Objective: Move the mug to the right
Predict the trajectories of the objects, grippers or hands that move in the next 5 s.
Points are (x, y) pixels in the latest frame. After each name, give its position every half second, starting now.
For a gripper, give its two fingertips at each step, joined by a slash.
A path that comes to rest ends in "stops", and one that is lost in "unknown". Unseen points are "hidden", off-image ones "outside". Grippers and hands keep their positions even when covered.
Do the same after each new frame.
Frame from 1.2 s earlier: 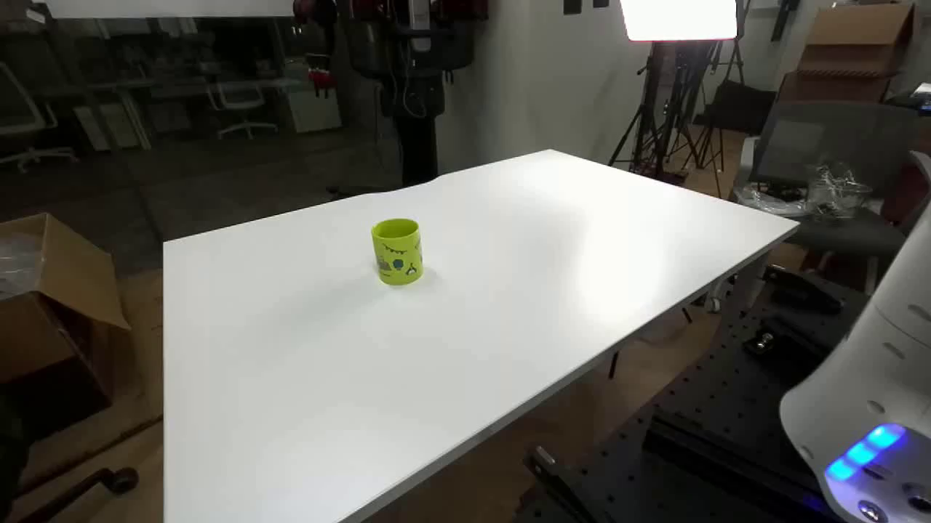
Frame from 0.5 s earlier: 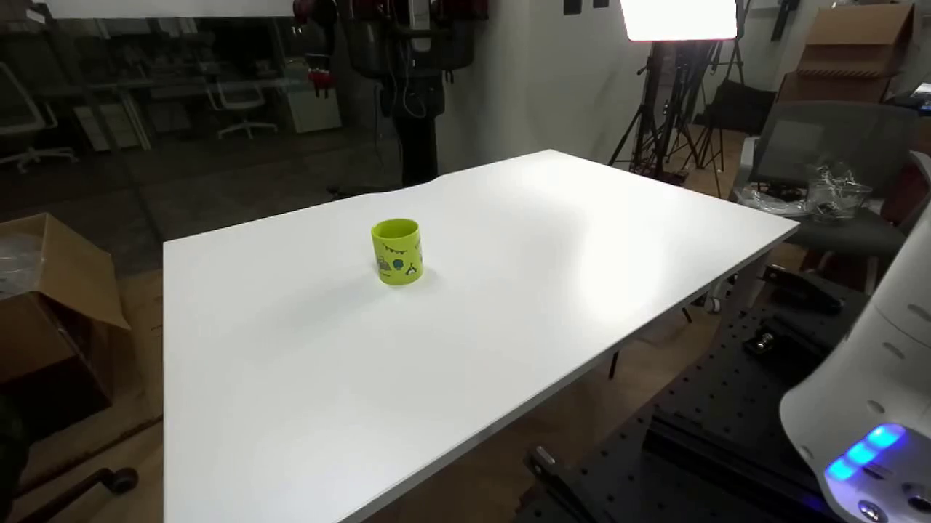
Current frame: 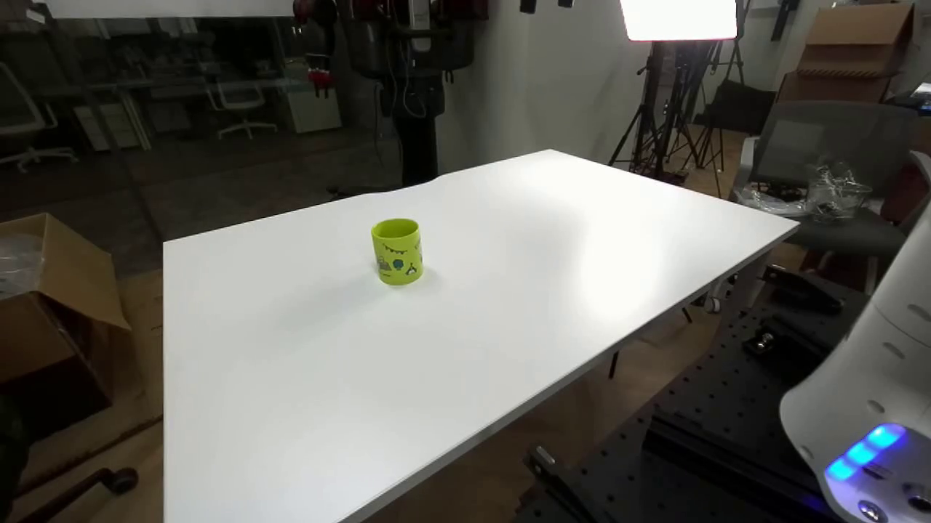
green patterned mug: (397, 251) (397, 251) (397, 251) (397, 251) (397, 251) (397, 251) (397, 251) (397, 251) (397, 250) (396, 247) (440, 238)
gripper: (563, 5)/(529, 11) (469, 90)/(424, 84) (469, 97)/(426, 94) (459, 146)/(421, 154) (456, 156)/(422, 167) (436, 191)/(406, 207) (428, 210)/(399, 226) (426, 214)/(400, 229) (417, 226)/(405, 234) (410, 229)/(407, 230) (422, 225)/(419, 227)

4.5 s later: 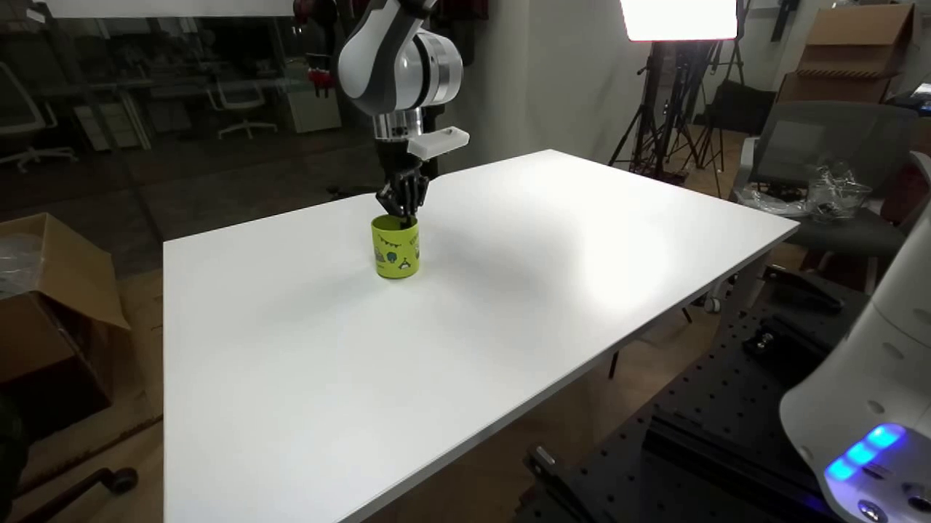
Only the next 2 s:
green patterned mug: (396, 247) (443, 237) (498, 227) (588, 225) (634, 230)
gripper: (410, 229)/(407, 230) (425, 224)/(422, 226) (512, 214)/(508, 215) (614, 213)/(610, 214) (668, 200)/(648, 200)

